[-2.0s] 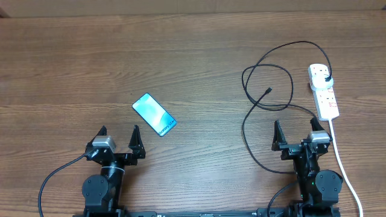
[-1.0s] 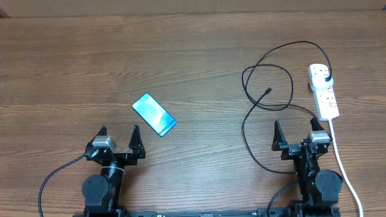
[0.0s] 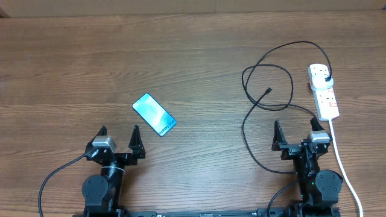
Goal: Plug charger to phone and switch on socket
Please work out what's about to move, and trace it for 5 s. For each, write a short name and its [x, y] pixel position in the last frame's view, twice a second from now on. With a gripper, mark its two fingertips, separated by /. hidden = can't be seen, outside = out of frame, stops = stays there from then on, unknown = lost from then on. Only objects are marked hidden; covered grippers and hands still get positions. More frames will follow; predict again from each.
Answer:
robot's left gripper: [106, 128]/[136, 127] [106, 128]/[136, 127] [106, 128]/[136, 127] [106, 128]/[136, 127] [106, 128]/[136, 127] [106, 128]/[136, 127] [106, 128]/[136, 126] [109, 127]/[139, 127] [109, 129]/[140, 129] [104, 126]/[136, 126] [104, 110]/[136, 107]

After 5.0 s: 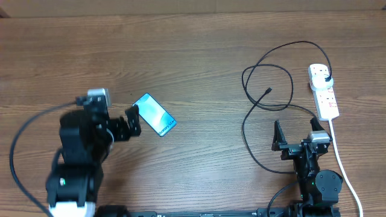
robot's left gripper: [104, 110]/[136, 107] [124, 101]/[153, 99] [131, 105]/[158, 101] [125, 91]/[157, 81] [130, 101]/[160, 89] [136, 111]/[163, 99] [139, 119]/[163, 105] [140, 116]/[164, 101] [141, 115]/[164, 99] [142, 118]/[164, 102] [142, 121]/[163, 105]

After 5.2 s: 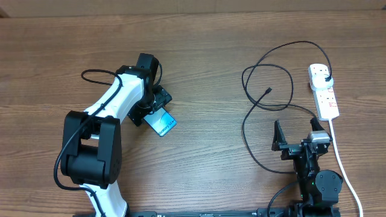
robot's left gripper: [142, 121]/[164, 104] [143, 121]/[164, 104] [141, 121]/[161, 105] [142, 121]/[159, 108] [142, 120]/[163, 111] [143, 122]/[167, 112] [144, 126]/[168, 113] [145, 125]/[167, 114] [146, 121]/[169, 114] [146, 120]/[171, 113] [145, 120]/[171, 111]

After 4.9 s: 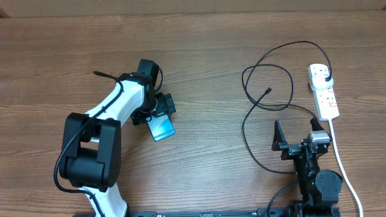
blue-screen smartphone: [156, 119] [156, 119] [156, 119] [156, 119] [156, 119] [156, 119] [157, 119] [157, 119] [158, 120] [160, 122] [162, 125]
robot's left gripper: [145, 120]/[170, 111] [145, 119]/[170, 110] [144, 118]/[169, 109] [144, 119]/[169, 110] [144, 120]/[168, 111] [145, 121]/[168, 112] [148, 123]/[171, 115] [148, 123]/[169, 115] [149, 123]/[168, 115] [153, 126]/[172, 119] [154, 128]/[173, 123]

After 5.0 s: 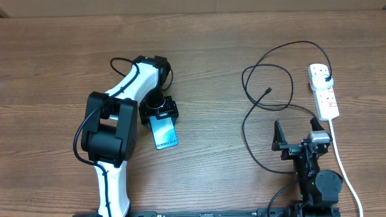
blue-screen smartphone: [162, 125] [163, 121] [165, 117] [179, 124] [185, 128] [187, 130] [189, 129] stops
robot's left gripper: [154, 128]/[173, 123] [155, 123]/[175, 118] [157, 119]/[177, 114] [172, 125]/[191, 118] [177, 132]/[196, 123] [181, 133]/[199, 123] [182, 133]/[200, 122] stops
robot's right gripper: [278, 122]/[311, 119] [278, 122]/[311, 119] [278, 122]/[311, 119] [278, 122]/[311, 119] [278, 122]/[311, 119] [278, 122]/[311, 119] [278, 122]/[311, 119] [265, 128]/[277, 126] [266, 127]/[274, 130] [271, 131]/[278, 142] [261, 126]/[269, 139]

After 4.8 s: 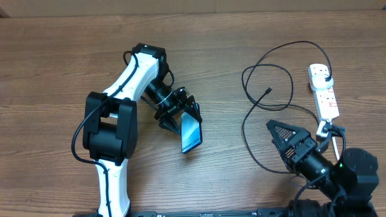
robot's right gripper: [268, 124]/[274, 137] [247, 136]/[258, 148] [219, 144]/[238, 153] [203, 149]/[233, 159] [227, 137]/[254, 155] [197, 132]/[224, 148] [185, 135]/[211, 150] [181, 134]/[203, 147] [184, 130]/[201, 141] [184, 132]/[197, 140] [188, 132]/[195, 137]

